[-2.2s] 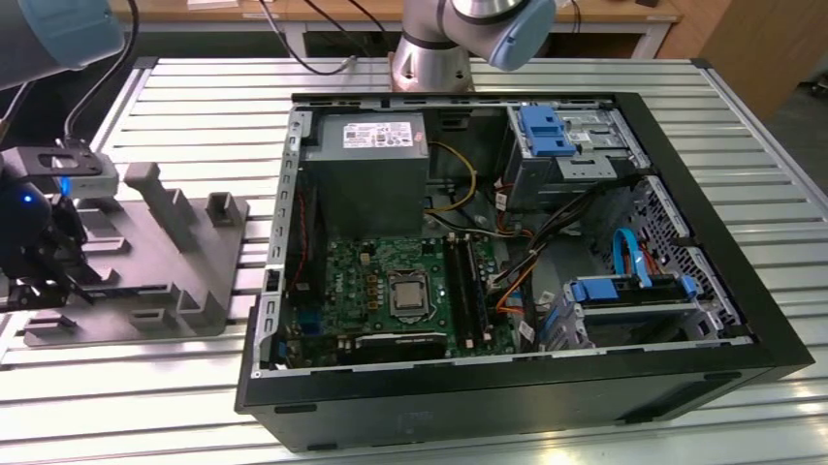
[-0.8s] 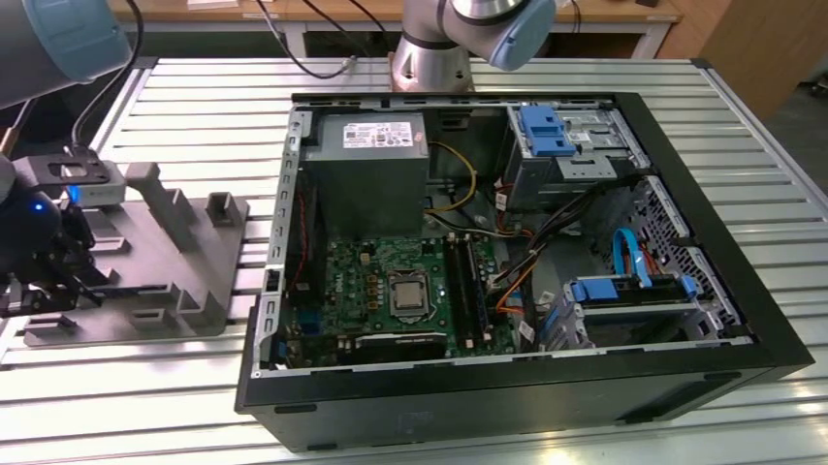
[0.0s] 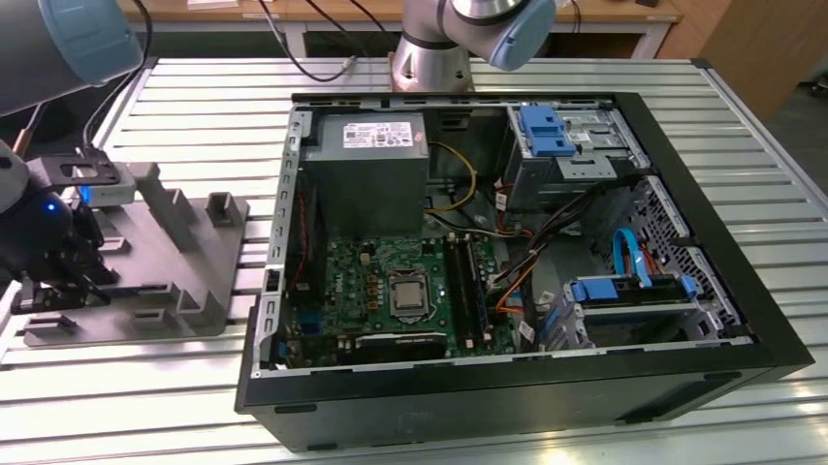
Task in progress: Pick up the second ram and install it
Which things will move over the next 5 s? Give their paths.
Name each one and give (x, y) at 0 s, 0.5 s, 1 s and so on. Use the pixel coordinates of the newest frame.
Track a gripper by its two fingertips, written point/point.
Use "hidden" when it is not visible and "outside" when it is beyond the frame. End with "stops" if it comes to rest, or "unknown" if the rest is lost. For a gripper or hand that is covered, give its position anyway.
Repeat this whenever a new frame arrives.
gripper: (117, 291)/(111, 311) (122, 291)/(116, 312) (124, 292)/(119, 312) (124, 292)/(119, 311) (122, 300)/(121, 304) (122, 300)/(121, 303) (122, 299)/(122, 302) (122, 299)/(121, 302) (119, 296)/(118, 299) (116, 293)/(115, 296) (115, 290)/(114, 293)

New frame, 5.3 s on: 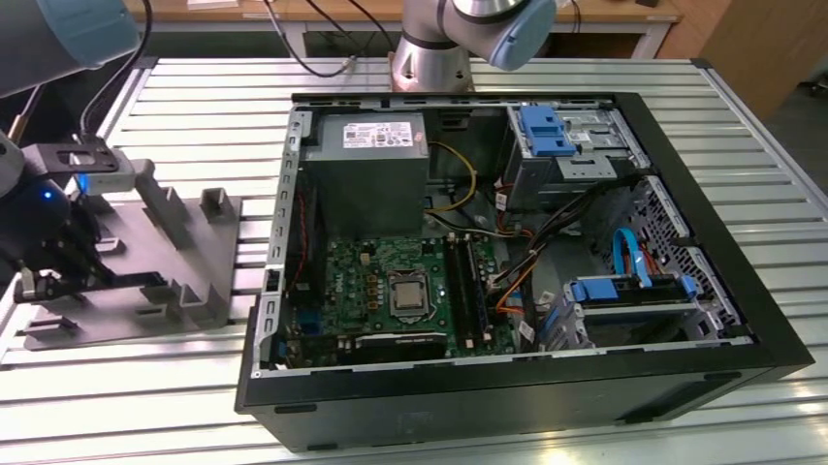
RAM stick: (94, 283) (93, 282) (91, 281) (90, 279) (89, 278) (88, 276) (86, 275) (85, 274) (84, 272) stops
gripper: (114, 289)/(113, 292) (112, 288)/(112, 291) (111, 287)/(111, 290) (110, 286)/(110, 289) (109, 285)/(108, 288) (108, 283)/(107, 286) (106, 282)/(106, 285) (105, 281)/(104, 284) stops

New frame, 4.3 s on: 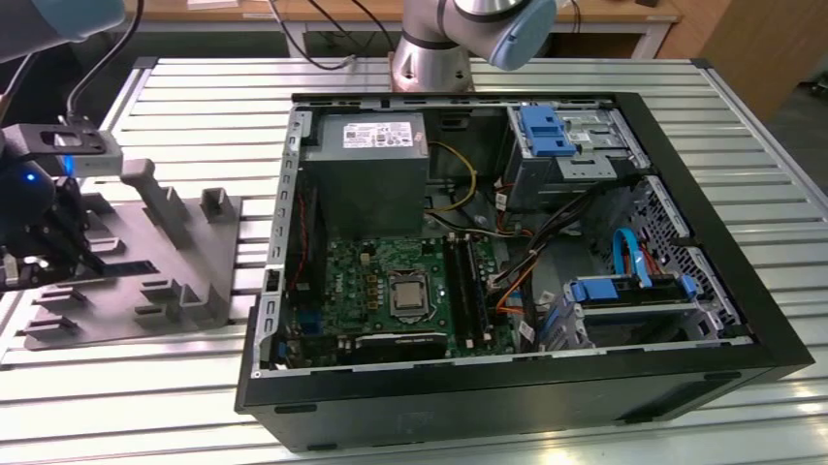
RAM stick: (83, 271) (81, 269) (80, 267) (77, 264) (73, 260) (69, 256) (64, 253) (62, 250) (59, 247) (56, 244) (54, 241)
gripper: (103, 279)/(103, 282) (102, 278)/(101, 281) (100, 276)/(99, 279) (97, 273)/(96, 276) (93, 269)/(92, 272) (88, 265)/(87, 269) (84, 262)/(83, 265) (81, 259)/(80, 262) (78, 256)/(77, 259) (75, 253)/(74, 257) (72, 251)/(71, 254)

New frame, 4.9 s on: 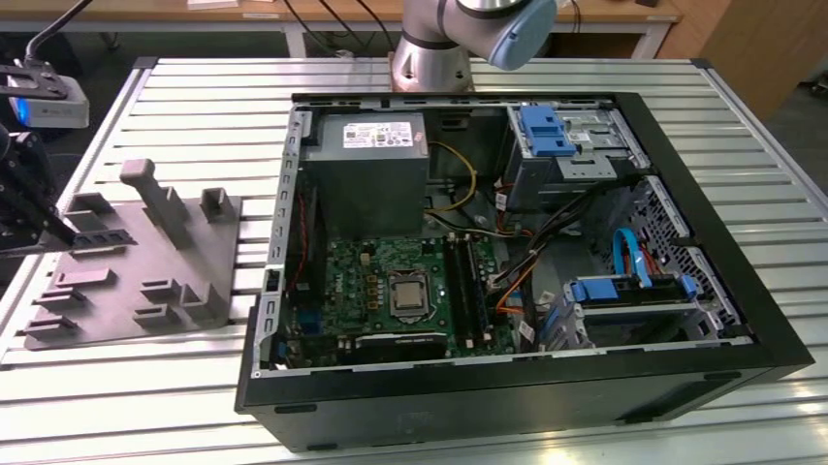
RAM stick: (54, 242) (51, 238) (47, 235) (44, 231) (41, 228) (39, 225) (36, 222) (34, 219) (31, 215) (30, 212) (27, 208)
gripper: (73, 251)/(72, 255) (70, 248)/(69, 252) (66, 245)/(65, 249) (63, 242)/(62, 246) (60, 239)/(59, 243) (57, 236)/(56, 240) (55, 233)/(53, 237) (52, 230)/(51, 234) (49, 227)/(48, 231) (46, 224)/(45, 227) (42, 220)/(41, 223)

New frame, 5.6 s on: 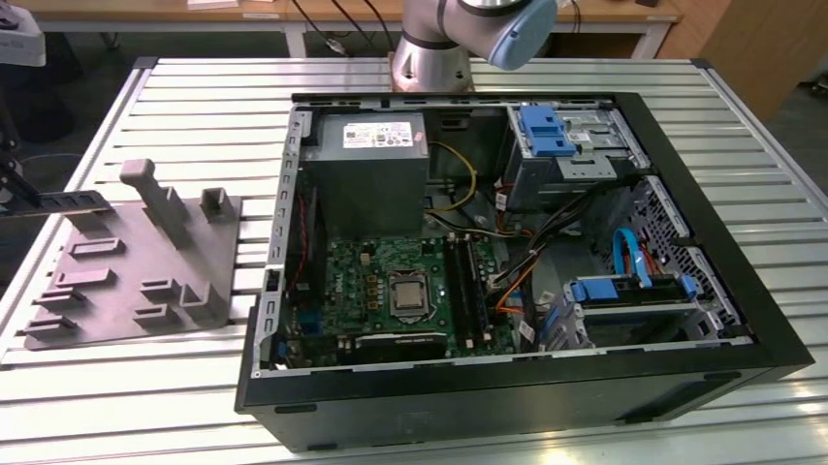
RAM stick: (25, 204) (22, 200) (19, 197) (16, 193) (14, 190) (11, 186) (9, 182) (7, 178) (5, 174) (3, 170) (2, 166)
gripper: (38, 216)/(37, 219) (35, 212)/(34, 216) (32, 209)/(30, 212) (28, 205)/(27, 209) (25, 202)/(24, 206) (22, 199)/(21, 202) (19, 195)/(18, 199) (16, 191)/(15, 195) (13, 188)/(11, 191) (10, 184)/(8, 188) (7, 180)/(5, 184)

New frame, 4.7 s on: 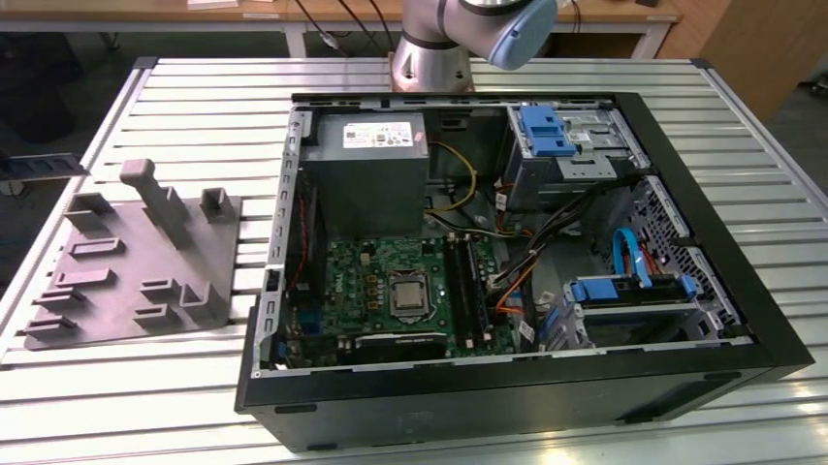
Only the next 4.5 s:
RAM stick: (3, 168) (2, 164) (1, 160) (0, 155) (0, 151) (0, 149) (0, 153) (0, 156) stops
gripper: (9, 183)/(7, 186) (5, 179)/(4, 182) (2, 175)/(1, 178) outside outside outside outside outside outside outside

